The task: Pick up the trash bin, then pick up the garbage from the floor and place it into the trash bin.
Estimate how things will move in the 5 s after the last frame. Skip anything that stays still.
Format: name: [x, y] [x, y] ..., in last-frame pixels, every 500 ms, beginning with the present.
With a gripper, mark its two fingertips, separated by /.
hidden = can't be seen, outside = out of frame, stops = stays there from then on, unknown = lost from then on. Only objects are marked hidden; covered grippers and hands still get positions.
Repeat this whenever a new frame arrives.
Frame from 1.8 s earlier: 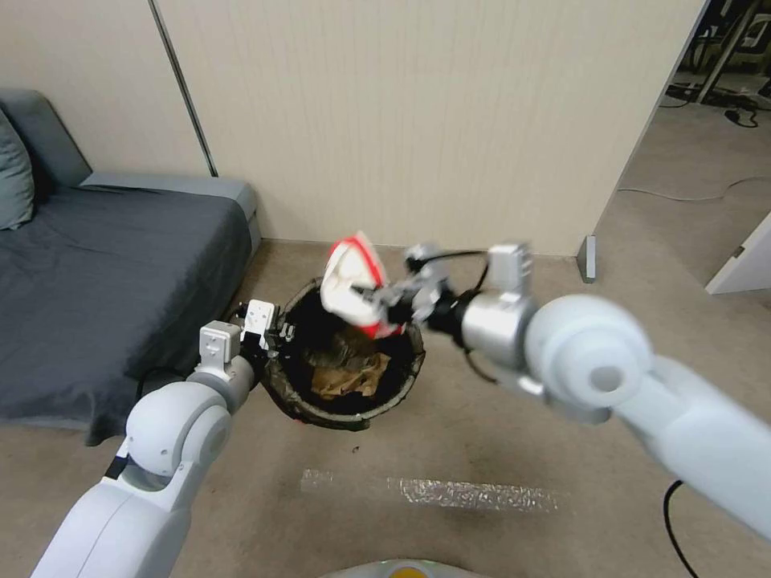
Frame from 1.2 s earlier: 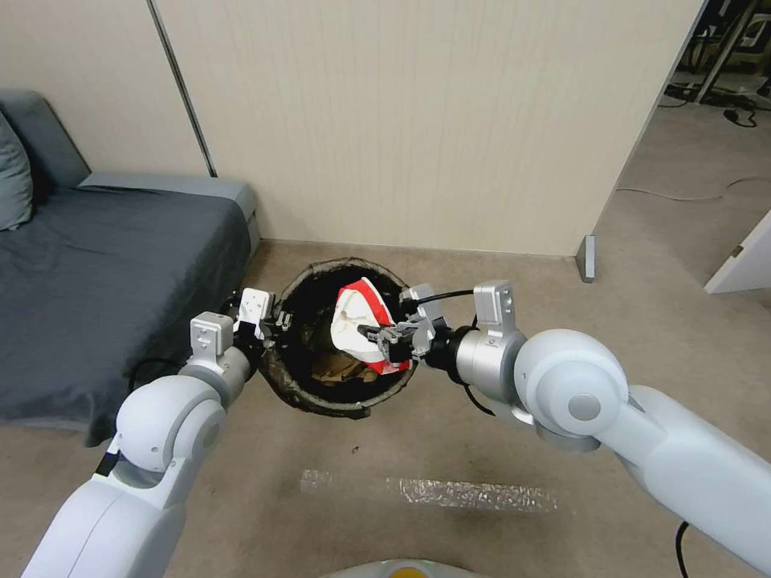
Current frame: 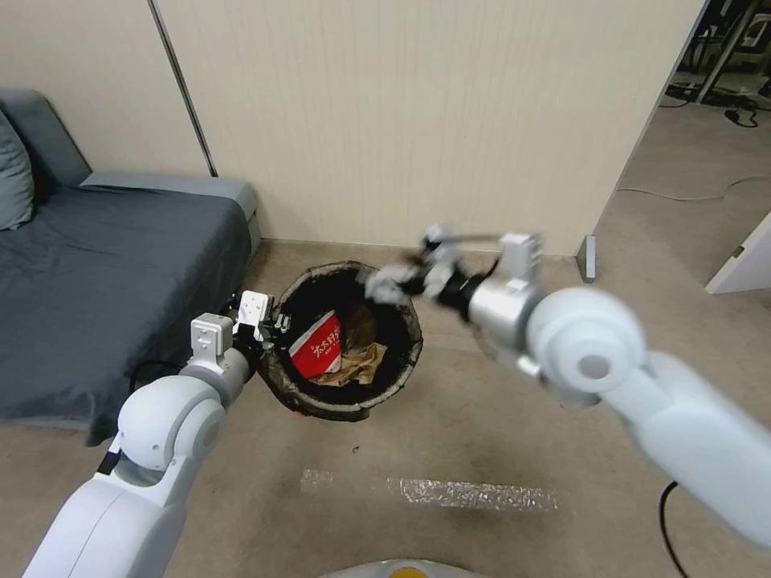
round trash bin with black liner: [341, 341] [336, 336] [329, 337] [323, 344] [322, 340] [320, 338] [314, 335] [308, 332] [303, 330] [307, 333] [309, 336]
crushed red and white paper cup: [317, 347] [308, 342] [300, 343] [292, 349] [290, 346] [290, 344] [284, 342] [278, 339] [275, 337] [280, 339] [281, 342]
silver and yellow snack wrapper: hidden hidden hidden hidden hidden hidden hidden hidden [136, 326] [229, 287] hidden
robot's left gripper: [290, 301]/[290, 301] [277, 293]/[277, 293] [269, 300]/[269, 300] [263, 307]/[263, 307] [262, 303]/[262, 303] [261, 302]/[261, 302] [259, 298]/[259, 298] [254, 298]/[254, 298] [241, 294]/[242, 294] [244, 296]/[245, 296] [246, 298]/[247, 298]
robot's right gripper: [399, 257]/[349, 269] [718, 104]/[625, 113] outside/[695, 238] [760, 286]/[667, 267] [745, 297]/[657, 278] [744, 298]/[655, 279] [736, 301]/[649, 283] [758, 296]/[666, 277] [766, 290]/[672, 273] [761, 292]/[667, 275] [752, 295]/[660, 280]

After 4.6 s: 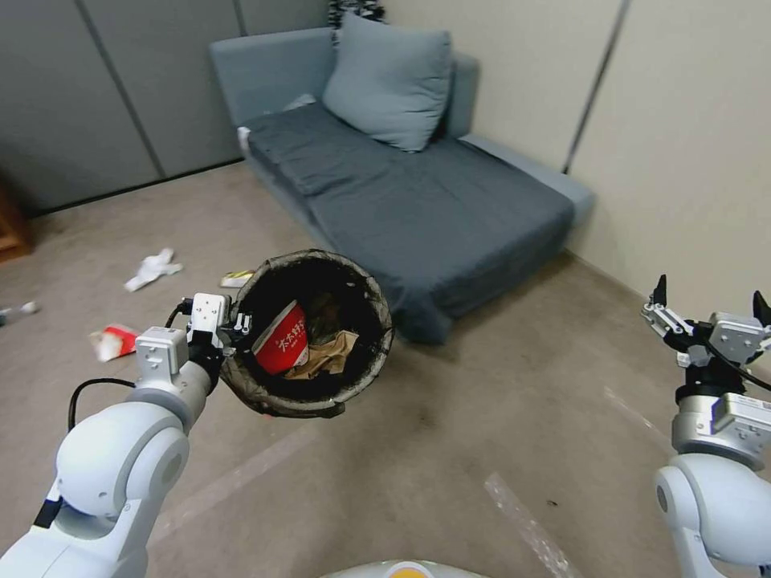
silver and yellow snack wrapper: [247, 279] hidden [385, 258] [424, 259] [424, 259] [424, 259] [424, 260] [424, 268] [425, 280] [427, 298] [428, 320]
robot's right gripper: [760, 294]/[667, 277] [750, 295]/[658, 280] [751, 299]/[660, 283] [745, 301]/[656, 286] [744, 309]/[654, 294] [742, 309]/[651, 294] [729, 307]/[640, 294] [721, 303]/[634, 293] stops

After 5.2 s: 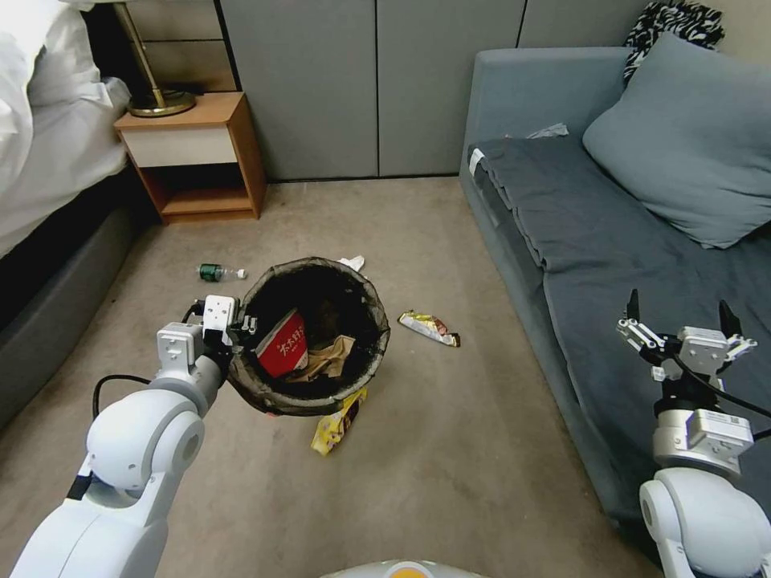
yellow snack bag: [339, 420] [333, 465] [331, 484] stops
silver and yellow snack wrapper: [429, 329] [432, 356] [434, 367] stops
robot's right gripper: [724, 303]/[637, 292] [720, 302]/[635, 291] [709, 301]/[625, 291] [621, 293]/[555, 296] [528, 318]/[480, 328] [468, 372]/[426, 381] [411, 385]/[370, 395] [390, 414]/[349, 424] [396, 433]/[355, 442] [365, 445]/[323, 452] [365, 458]/[322, 464]

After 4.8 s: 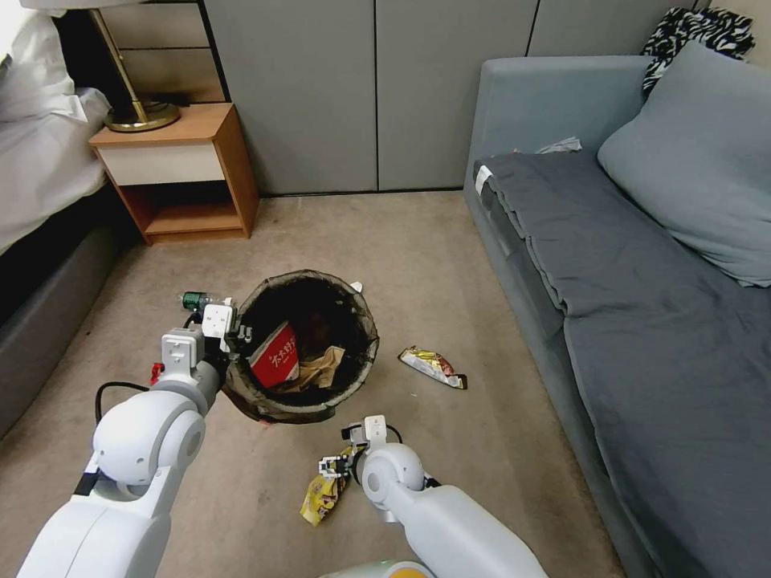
round trash bin with black liner: [301, 347] [303, 347] [304, 347] [306, 344] [304, 339] [302, 333] [303, 333] [305, 333] [306, 326] [306, 316] [314, 314]
crushed red and white paper cup: [275, 358] [276, 358] [278, 357] [278, 355] [277, 350] [275, 344] [276, 343] [278, 344] [281, 337] [285, 329] [293, 325]
yellow snack bag: [331, 484] [331, 484] [331, 483] [355, 479] [412, 431] [469, 383] [517, 301] [449, 230] [326, 243] [299, 302] [305, 312]
robot's left gripper: [247, 313]/[247, 313] [250, 313]/[250, 313] [252, 313]/[252, 313] [253, 312]/[253, 312] [249, 311]/[250, 311] [243, 299]/[244, 299] [248, 299]/[248, 300] [251, 300]/[252, 300] [249, 293]/[250, 293] [251, 281]/[252, 281] [259, 278]/[260, 278]
robot's right gripper: [366, 455]/[323, 462] [365, 451]/[323, 456] [358, 451]/[333, 452] [352, 452]/[349, 452] [358, 445]/[358, 445] [438, 365]/[438, 365] [558, 265]/[558, 265] [452, 144]/[452, 144] [294, 205]/[293, 205] [296, 258]/[296, 258] [299, 269]/[299, 269]

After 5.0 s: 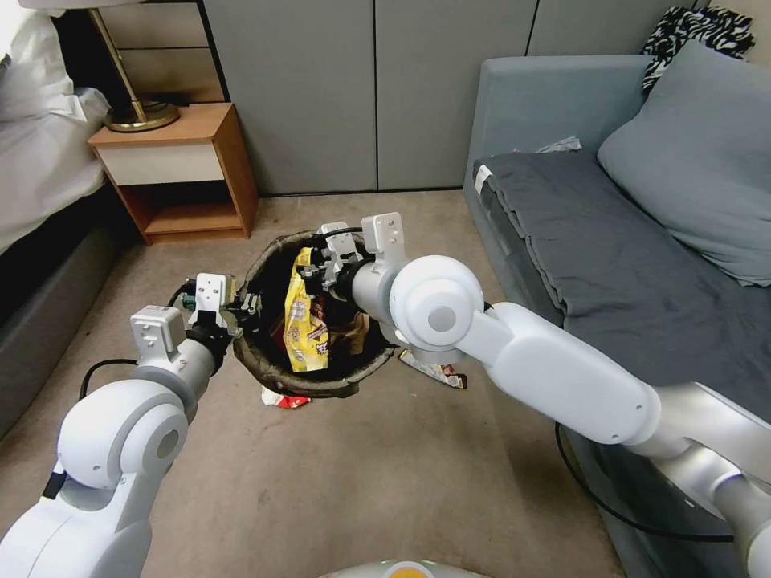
yellow snack bag: [305, 312] [306, 325] [305, 324] [305, 325] [302, 327] [299, 330] [300, 329] [299, 330] stops
robot's right gripper: [299, 269]/[299, 269] [306, 247]/[279, 252] [335, 214]/[273, 223] [486, 80]/[417, 85] [677, 212]/[598, 211] [658, 273]/[581, 270] [600, 233]/[538, 240] [526, 266]/[481, 275] [476, 298]/[438, 310] [437, 330]/[403, 345] [450, 345]/[416, 360]

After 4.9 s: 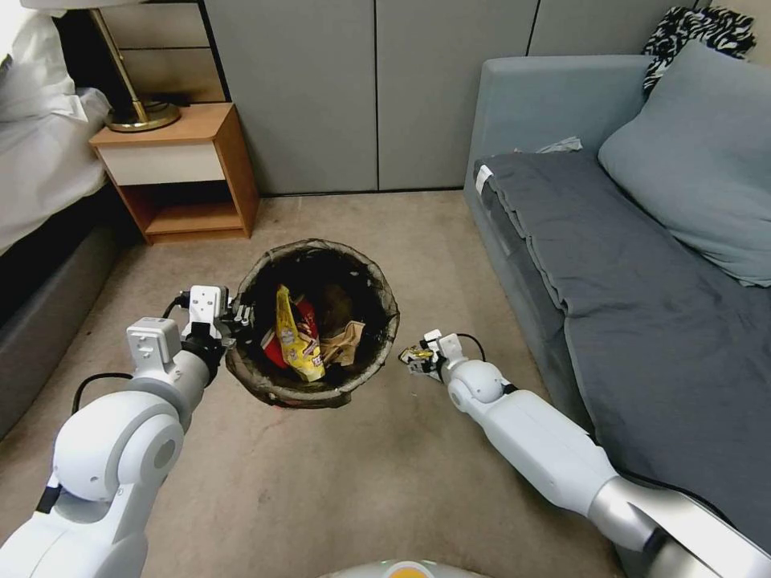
silver and yellow snack wrapper: [434, 367] [434, 367] [434, 367] [434, 367] [436, 365] [440, 360] [458, 340] [496, 300] [510, 229] [399, 174] [315, 237]
robot's right gripper: [444, 343]/[409, 358] [456, 356]/[423, 372] [453, 362]/[421, 378] [465, 362]/[432, 375] [467, 364]/[435, 378] [460, 361]/[443, 370] [447, 363]/[446, 363] [477, 330]/[476, 330] [522, 252]/[522, 252] [395, 177]/[395, 177] [290, 257]/[290, 257]

